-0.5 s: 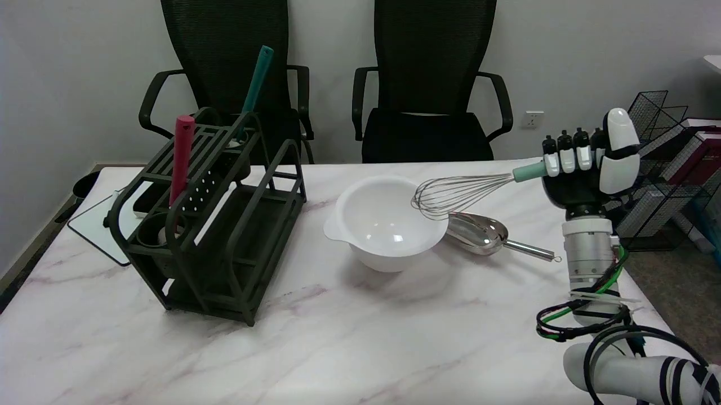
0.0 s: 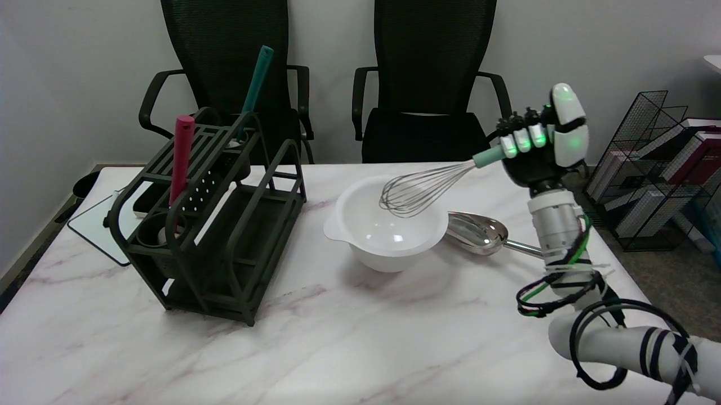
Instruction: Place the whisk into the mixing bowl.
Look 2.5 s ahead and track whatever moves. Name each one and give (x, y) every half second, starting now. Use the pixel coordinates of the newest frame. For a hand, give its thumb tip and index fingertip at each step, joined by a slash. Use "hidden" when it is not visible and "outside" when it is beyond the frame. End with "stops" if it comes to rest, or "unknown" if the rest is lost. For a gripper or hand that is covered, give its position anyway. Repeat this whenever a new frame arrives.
whisk with mint green handle: (462, 172) (418, 166) (411, 170) (413, 176) (415, 189) (417, 201)
right robot hand: (561, 88)/(553, 136) (489, 69)/(491, 116) (460, 75)/(469, 118) (442, 86)/(458, 125) (434, 105)/(448, 139) (438, 127)/(431, 140)

